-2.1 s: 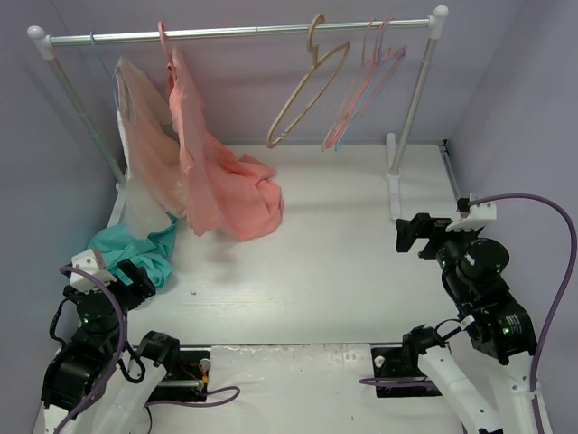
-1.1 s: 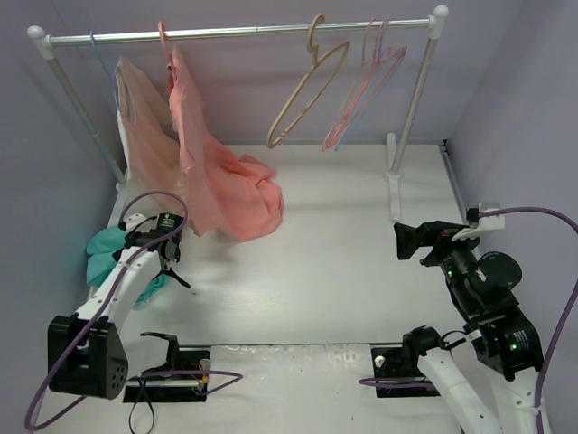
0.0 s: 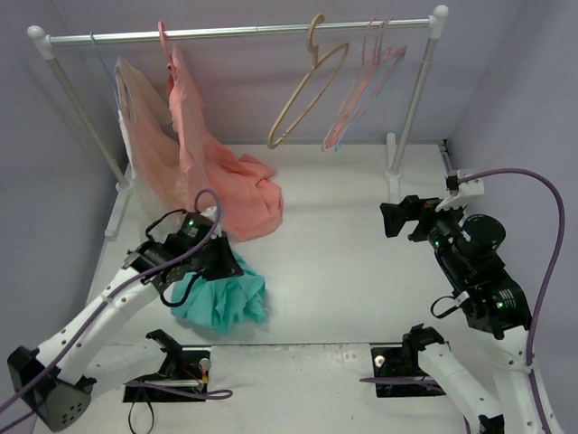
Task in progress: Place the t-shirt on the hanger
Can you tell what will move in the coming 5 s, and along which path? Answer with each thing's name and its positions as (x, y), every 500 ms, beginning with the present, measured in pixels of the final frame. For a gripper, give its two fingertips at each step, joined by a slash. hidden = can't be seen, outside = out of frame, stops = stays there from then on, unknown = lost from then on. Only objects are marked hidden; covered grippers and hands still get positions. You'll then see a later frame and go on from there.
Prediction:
teal t-shirt: (219, 291) (295, 273) (325, 269) (326, 269) (327, 269) (326, 269) (324, 269) (324, 269) (325, 260) (323, 251) (318, 251)
robot's left gripper: (241, 273)/(241, 273) (299, 229)/(299, 229) (248, 292)/(264, 296) (274, 303)/(290, 303) (292, 301)/(296, 301) (285, 295)/(285, 295) (257, 256)/(277, 258) (263, 275)/(280, 276) (277, 277)/(277, 277) (261, 186)/(261, 186) (243, 228)/(246, 229)
robot's right gripper: (382, 203)/(418, 199) (373, 196)/(407, 192) (368, 213)/(399, 211) (358, 249)/(380, 253) (354, 263)/(372, 269) (358, 263)/(358, 263) (366, 237)/(366, 237) (365, 240)/(365, 240) (364, 240)/(364, 240) (389, 160)/(389, 160) (389, 203)/(391, 204)

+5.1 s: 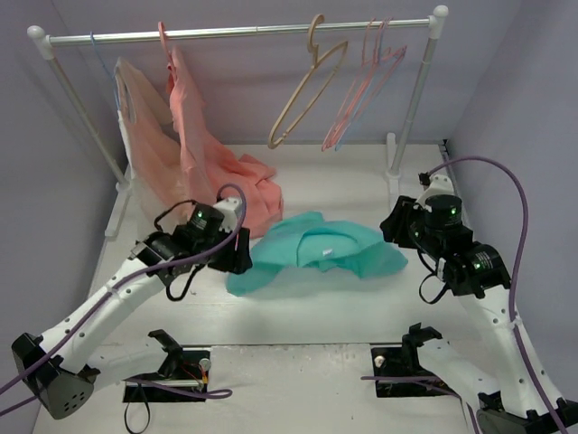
blue wire hanger: (368, 89) (368, 89) (368, 89) (368, 89) (368, 89) (371, 89) (374, 87) (385, 79) (395, 91) (398, 146) (399, 192)
robot's left gripper: (235, 260)/(249, 264) (229, 257)/(254, 261) (216, 269)/(247, 272) (209, 272)/(240, 274) (204, 275)/(235, 277) (203, 277)/(235, 279) (203, 278)/(234, 280) (206, 277)/(237, 280) (209, 276)/(240, 279) (232, 270)/(262, 269) (266, 282)/(295, 283)
robot's right gripper: (383, 224)/(394, 226) (384, 198)/(394, 199) (367, 121)/(376, 124) (354, 110)/(362, 114) (357, 103)/(361, 105) (356, 107)/(359, 109) (357, 113)/(358, 113) (371, 101)/(371, 101) (381, 115)/(382, 115) (401, 169)/(402, 169) (401, 223)/(402, 223)

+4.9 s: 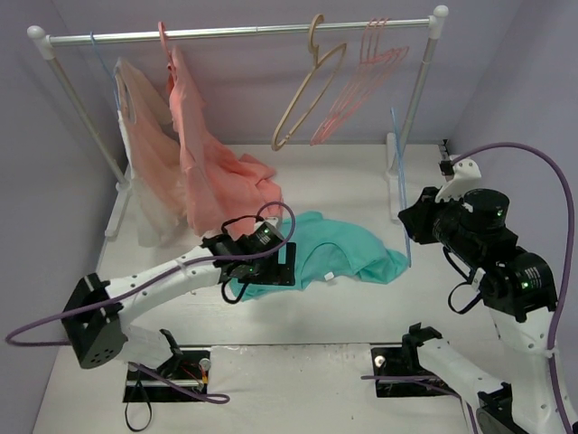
teal t-shirt: (313, 255) (313, 255) (313, 255) (309, 254) (310, 255) (311, 255) (311, 255) (307, 255) (304, 256) stops
blue wire hanger: (401, 185) (396, 209) (374, 222) (347, 235) (336, 242) (335, 241) (335, 243) (332, 249) (328, 255) (321, 259) (312, 261)
robot's left gripper: (262, 281)/(292, 282) (274, 286)/(294, 286) (285, 277)/(285, 277) (246, 245)/(254, 247) (244, 262)/(260, 262) (253, 274)/(265, 274) (258, 272)/(268, 271) (255, 260)/(256, 260) (260, 221)/(260, 221) (261, 229)/(261, 229) (264, 227)/(265, 227)
robot's right gripper: (400, 212)/(401, 212) (398, 238)/(399, 238) (383, 251)/(384, 250) (360, 262)/(361, 262) (355, 262)/(355, 262) (354, 263)/(354, 262) (353, 263)/(354, 263) (352, 269)/(353, 268) (349, 276)/(350, 275) (343, 281)/(344, 281) (333, 282)/(333, 282)

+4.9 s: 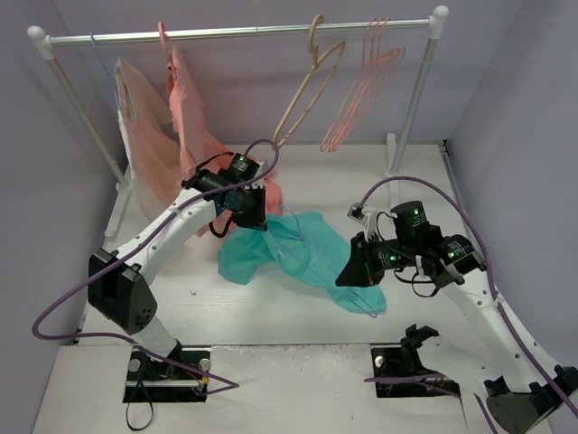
teal t-shirt: (302, 257) (301, 258) (292, 264) (291, 265) (289, 265) stops
blue wire hanger: (314, 260) (308, 261) (300, 257) (305, 259) (302, 254) (299, 247) (297, 239) (297, 238) (296, 236) stops
robot's left gripper: (263, 228)/(264, 228) (271, 227)/(271, 227) (277, 229)/(277, 229) (263, 232)/(264, 232) (249, 228)/(249, 228) (260, 223)/(260, 223) (268, 217)/(270, 218) (244, 208)/(266, 213) (219, 210)/(238, 221) (214, 199)/(231, 213) (231, 199)/(242, 217)
robot's right gripper: (336, 282)/(336, 281) (326, 279)/(326, 279) (321, 271)/(321, 271) (329, 273)/(329, 273) (325, 270)/(325, 270) (320, 263)/(321, 263) (318, 253)/(318, 253) (323, 250)/(323, 249) stops

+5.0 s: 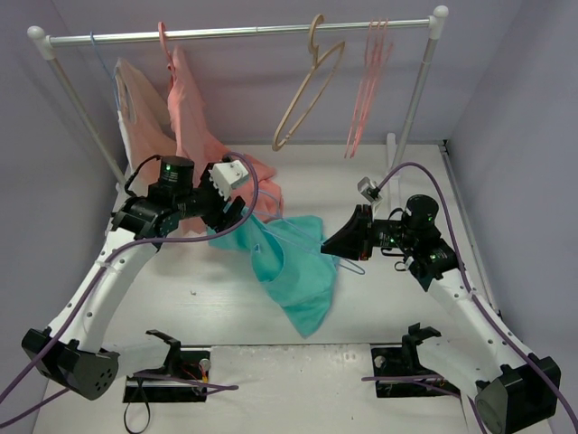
teal t-shirt: (286, 262) (284, 263) (284, 263) (284, 262) (284, 261) (285, 261) (280, 262) (267, 257) (264, 256) (261, 257) (259, 258)
blue wire hanger: (295, 233) (294, 233) (292, 231) (290, 230) (287, 229) (284, 228) (262, 223) (253, 209) (256, 197) (253, 198) (247, 200)
robot's left gripper: (228, 199)/(241, 216) (243, 221)/(243, 222) (242, 221)/(243, 223) (250, 217)/(252, 220) (262, 216)/(263, 220) (269, 217)/(270, 219) (260, 212)/(261, 213) (244, 199)/(244, 200) (252, 186)/(253, 187) (249, 187)/(250, 188) (240, 190)/(241, 191)
robot's right gripper: (321, 248)/(321, 248) (323, 243)/(323, 243) (322, 242)/(322, 241) (322, 240)/(322, 239) (320, 238)/(320, 237) (319, 235)/(319, 235) (323, 222)/(331, 212) (341, 202)/(353, 200) (295, 232)/(309, 235) (266, 248)/(280, 253) (265, 257)/(267, 257)

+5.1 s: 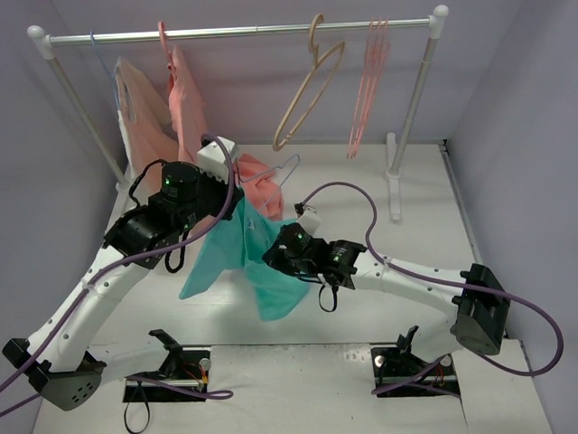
teal t-shirt: (258, 259) (258, 258) (272, 252) (278, 245) (284, 232) (284, 231) (287, 235) (291, 238) (289, 242) (288, 246) (287, 248)
blue wire hanger: (247, 201) (249, 222) (254, 235) (256, 234) (263, 218) (267, 214) (282, 219) (285, 226) (283, 229) stops
robot's left gripper: (239, 192)/(240, 192) (238, 217)/(239, 217) (242, 231)/(243, 231) (246, 229)/(247, 230) (263, 211)/(263, 212) (270, 207)/(271, 208) (279, 216)/(279, 217) (279, 221)/(280, 222) (275, 224)/(276, 225) (275, 229)/(275, 230) (274, 230)/(274, 231)
robot's right gripper: (267, 258)/(267, 258) (313, 228)/(313, 228) (335, 209)/(335, 209) (331, 187)/(331, 187) (317, 169)/(317, 169) (305, 174)/(305, 174) (295, 181)/(295, 181) (298, 185)/(306, 180) (327, 198)/(335, 189) (333, 214)/(338, 201) (325, 224)/(328, 211)

